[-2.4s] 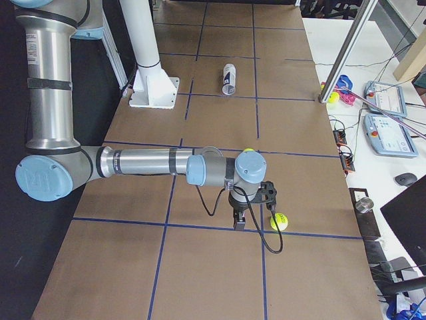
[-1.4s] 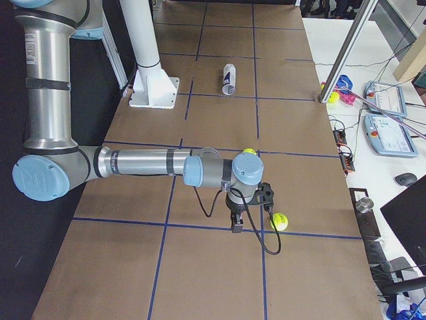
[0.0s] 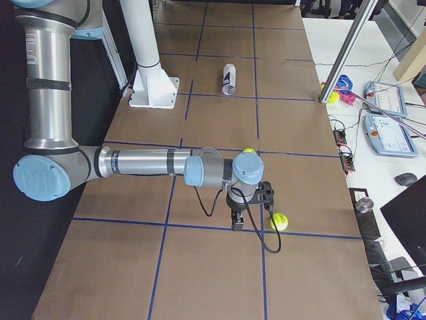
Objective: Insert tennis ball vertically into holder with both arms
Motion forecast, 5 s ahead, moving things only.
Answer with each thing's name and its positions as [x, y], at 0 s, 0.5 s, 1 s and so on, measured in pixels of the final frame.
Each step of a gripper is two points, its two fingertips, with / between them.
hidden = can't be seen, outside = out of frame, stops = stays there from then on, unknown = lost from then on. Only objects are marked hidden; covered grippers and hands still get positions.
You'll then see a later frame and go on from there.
robot's left gripper: outside/[231, 0] outside/[231, 1] outside/[232, 2] [241, 9]/[236, 13] [251, 21]/[243, 24] [248, 44]/[236, 47] [241, 63]/[228, 65] [239, 76]/[225, 78] [239, 80]/[225, 82] [235, 83]/[221, 85] [235, 85]/[221, 87]
robot's right gripper: [232, 203]/[235, 226] [232, 203]/[234, 226] [233, 199]/[236, 222] [233, 193]/[236, 215] [233, 186]/[238, 207] [234, 182]/[241, 203] stops

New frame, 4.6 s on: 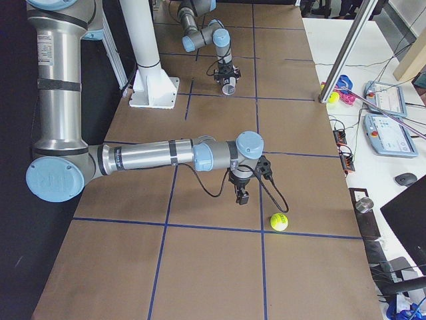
robot's left gripper: [235, 83]/[221, 85] [235, 85]/[221, 87] [235, 86]/[221, 88] [235, 87]/[222, 89] [236, 89]/[224, 91] [238, 87]/[227, 89] [247, 80]/[236, 85] [251, 67]/[241, 72] [245, 66]/[236, 71] [242, 67]/[233, 72] [239, 68]/[230, 73]
robot's right gripper: [231, 181]/[238, 201] [231, 182]/[238, 201] [231, 181]/[238, 201] [231, 182]/[238, 201] [231, 182]/[238, 202] [232, 181]/[240, 200] [243, 167]/[252, 185] [253, 146]/[262, 162] [256, 129]/[264, 145] [257, 137]/[264, 151] [252, 142]/[260, 156]

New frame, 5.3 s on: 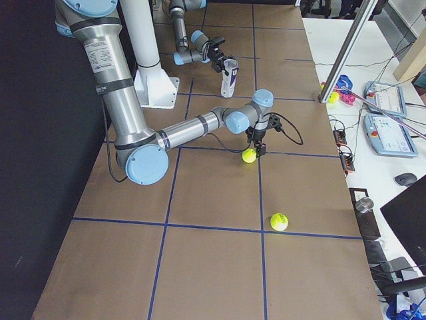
yellow tennis ball: [249, 155] [250, 145] [251, 134] [249, 113] [236, 67] [230, 60] [227, 64] [226, 76] [225, 87] [224, 92] [224, 92]
robot's right gripper: [249, 143]/[257, 157] [245, 149]/[253, 161] [246, 150]/[252, 158] [248, 106]/[252, 116] [235, 61]/[236, 72] [226, 54]/[228, 65] [227, 54]/[229, 64] [227, 51]/[229, 66] [237, 55]/[239, 70] [258, 102]/[260, 117] [273, 161]/[277, 175]

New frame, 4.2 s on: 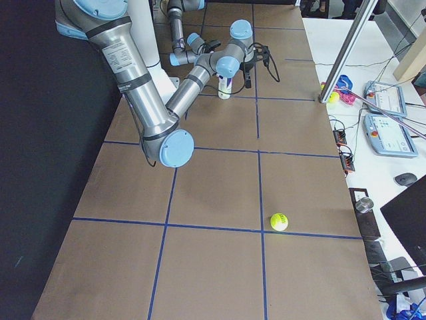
yellow tennis ball: [279, 222] [279, 222] [279, 222] [279, 222] [279, 222] [279, 220] [281, 214] [266, 158] [250, 97] [237, 71] [227, 56]
robot's right gripper: [247, 73]/[249, 88] [267, 131]/[270, 146] [278, 183]/[283, 197] [282, 204]/[290, 219] [279, 212]/[287, 227] [276, 215]/[283, 231] [278, 212]/[284, 223] [276, 160]/[281, 171] [251, 92]/[252, 104] [233, 55]/[231, 65] [228, 51]/[225, 62]

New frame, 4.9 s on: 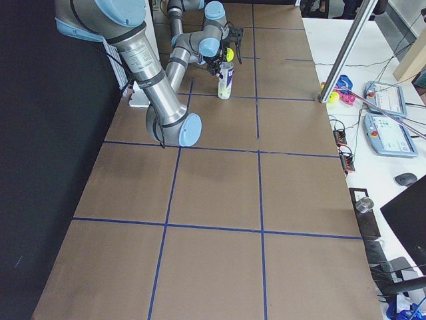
yellow tennis ball: [227, 55] [226, 65] [225, 75] [225, 83] stops
robot's left gripper: [233, 73]/[223, 78] [233, 73]/[223, 78] [233, 73]/[223, 78] [234, 66]/[223, 72] [232, 49]/[221, 54] [232, 33]/[221, 37] [236, 26]/[226, 30] [244, 29]/[237, 36] [261, 26]/[255, 36] [268, 19]/[264, 28] [259, 21]/[258, 29]
robot's right gripper: [228, 51]/[226, 61] [228, 52]/[225, 62] [229, 49]/[226, 63] [234, 48]/[230, 62] [240, 47]/[236, 62] [248, 51]/[244, 66] [260, 66]/[257, 83] [265, 81]/[264, 97] [276, 96]/[276, 112] [279, 117]/[281, 133] [279, 122]/[281, 139]

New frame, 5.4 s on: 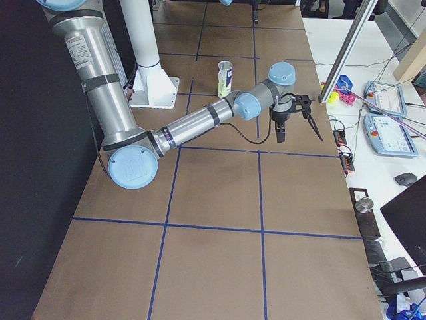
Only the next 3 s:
robot's left gripper: [255, 17]/[255, 25] [249, 6]/[249, 14] outside/[247, 4] outside/[244, 0] stops
robot's right gripper: [278, 124]/[280, 141] [273, 137]/[276, 155] [260, 175]/[264, 196] [251, 186]/[253, 207] [250, 188]/[251, 210] [247, 191]/[248, 213] [248, 193]/[249, 215]

